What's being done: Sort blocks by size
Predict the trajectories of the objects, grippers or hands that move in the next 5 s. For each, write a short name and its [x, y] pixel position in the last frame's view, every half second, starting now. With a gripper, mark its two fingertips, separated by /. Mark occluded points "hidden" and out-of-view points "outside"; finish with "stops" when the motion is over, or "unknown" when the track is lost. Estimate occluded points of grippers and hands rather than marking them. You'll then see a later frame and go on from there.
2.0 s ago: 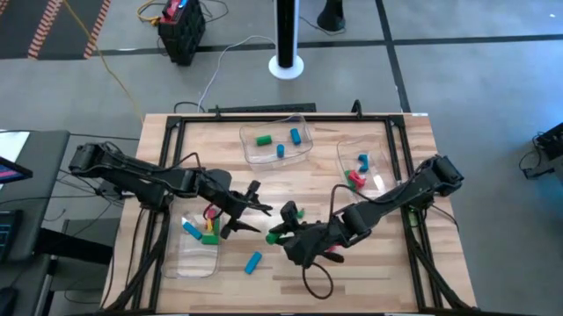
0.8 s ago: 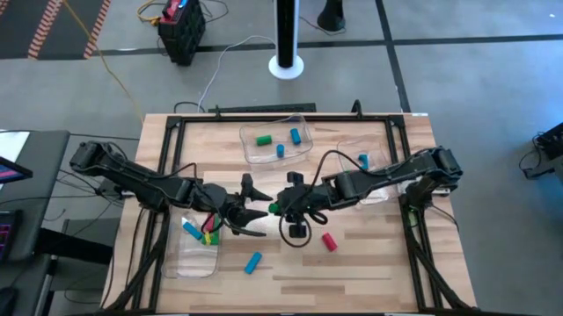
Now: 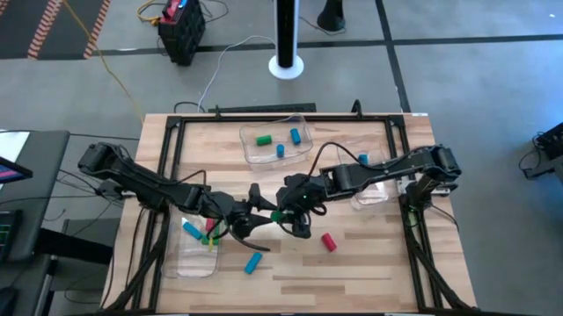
green cylinder block: [278, 216] [277, 218] [276, 219] [274, 220] [274, 220] [274, 220] [275, 218] [273, 193] [268, 163] [261, 141] [261, 144]
robot's left gripper: [279, 208]/[274, 219] [280, 210]/[275, 221] [278, 215]/[273, 223] [277, 217]/[272, 226] [277, 218]/[274, 225] [277, 219]/[273, 226] [276, 216]/[272, 222] [272, 199]/[270, 206] [267, 157]/[268, 166] [262, 137]/[264, 145] [266, 140]/[267, 149]
robot's right gripper: [277, 222]/[276, 212] [277, 224]/[276, 214] [277, 226]/[275, 216] [274, 227]/[273, 217] [273, 227]/[272, 217] [274, 227]/[272, 217] [282, 221]/[281, 209] [295, 214]/[295, 202] [304, 224]/[305, 212] [313, 230]/[313, 219] [313, 232]/[313, 221]

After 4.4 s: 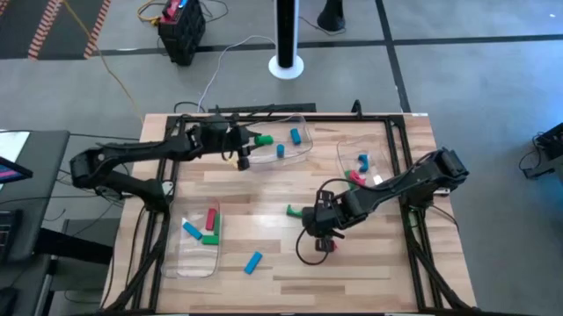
robot's left gripper: [262, 137]/[263, 144] [266, 141]/[268, 149] [267, 137]/[270, 148] [271, 158]/[270, 170] [270, 190]/[267, 202] [269, 199]/[265, 211] [268, 208]/[264, 220] [269, 209]/[265, 221] [270, 209]/[265, 221] [270, 209]/[266, 221] [275, 209]/[270, 222]
robot's right gripper: [313, 230]/[313, 219] [313, 232]/[313, 221] [315, 235]/[315, 225] [321, 234]/[322, 224] [327, 238]/[330, 226] [328, 245]/[332, 233] [328, 244]/[333, 232] [329, 242]/[333, 233] [326, 242]/[328, 233] [316, 241]/[319, 232] [296, 232]/[298, 222]

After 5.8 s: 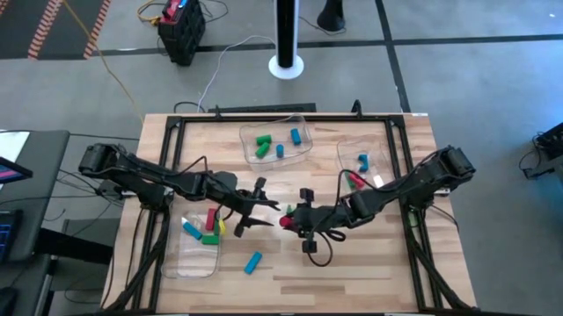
red cylinder block: [287, 222] [285, 222] [284, 222] [283, 222] [283, 223] [283, 223] [282, 223] [281, 222] [276, 196] [266, 156] [259, 148]
robot's left gripper: [280, 211]/[274, 225] [279, 215]/[273, 228] [281, 212]/[275, 227] [281, 213]/[274, 229] [287, 216]/[279, 231] [285, 222]/[280, 231] [285, 223]/[280, 229] [282, 222]/[278, 228] [278, 196]/[275, 203] [267, 145]/[268, 152] [262, 144]/[263, 151]
robot's right gripper: [284, 227]/[284, 216] [281, 225]/[281, 214] [280, 228]/[280, 217] [279, 226]/[278, 216] [279, 228]/[277, 217] [279, 228]/[278, 218] [280, 229]/[279, 218] [284, 230]/[283, 215] [292, 220]/[293, 205] [302, 226]/[304, 211] [305, 226]/[308, 211]

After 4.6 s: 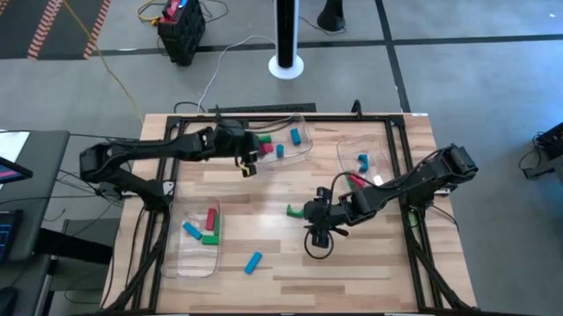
red cylinder block: [264, 148] [258, 148] [256, 147] [256, 149] [261, 160] hidden [262, 164] stops
robot's left gripper: [266, 145]/[267, 152] [261, 144]/[262, 151] [261, 143]/[262, 151] [261, 142]/[263, 151] [272, 149]/[273, 162] [286, 192]/[281, 204] [290, 205]/[286, 216] [295, 202]/[291, 214] stops

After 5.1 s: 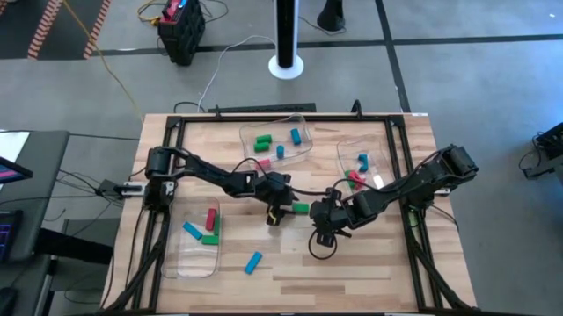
green arch block: [300, 208] [300, 207] [298, 203] [291, 193] [279, 190] [270, 188] [271, 188] [272, 189] [278, 188] [282, 189] [282, 190]
robot's left gripper: [298, 203]/[295, 214] [296, 203]/[295, 210] [295, 200]/[293, 207] [288, 187]/[286, 195] [272, 178]/[270, 187] [265, 183]/[262, 192] [265, 183]/[262, 192] [267, 181]/[264, 190] [274, 181]/[272, 190] [277, 183]/[275, 192] [278, 183]/[276, 192]
robot's right gripper: [313, 225]/[316, 211] [313, 225]/[316, 211] [312, 223]/[316, 209] [306, 214]/[310, 199] [299, 214]/[302, 197] [289, 203]/[293, 185] [288, 199]/[292, 182] [286, 201]/[289, 183] [282, 203]/[285, 185] stops

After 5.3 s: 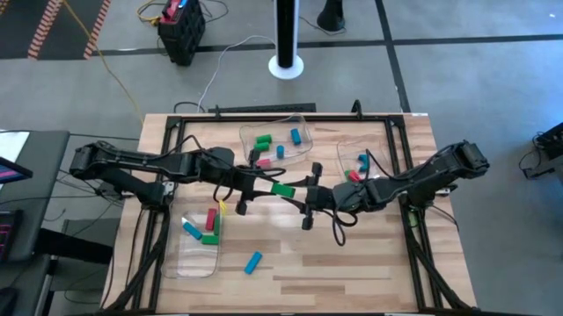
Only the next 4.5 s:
green arch block: [282, 190] [282, 190] [289, 187] [314, 176] [335, 165] hidden hidden hidden hidden hidden
robot's left gripper: [278, 183]/[276, 192] [278, 183]/[275, 192] [272, 174]/[270, 189] [254, 180]/[251, 195] [245, 207]/[240, 222] [245, 219]/[240, 233] [253, 225]/[247, 238] [255, 237]/[247, 248] [259, 243]/[249, 252] [256, 247]/[245, 256]
robot's right gripper: [281, 199]/[284, 186] [282, 197]/[284, 186] [285, 195]/[288, 184] [309, 182]/[314, 173] [343, 165]/[350, 159] [355, 161]/[363, 156] [360, 163]/[369, 158] [362, 167]/[371, 163] stops

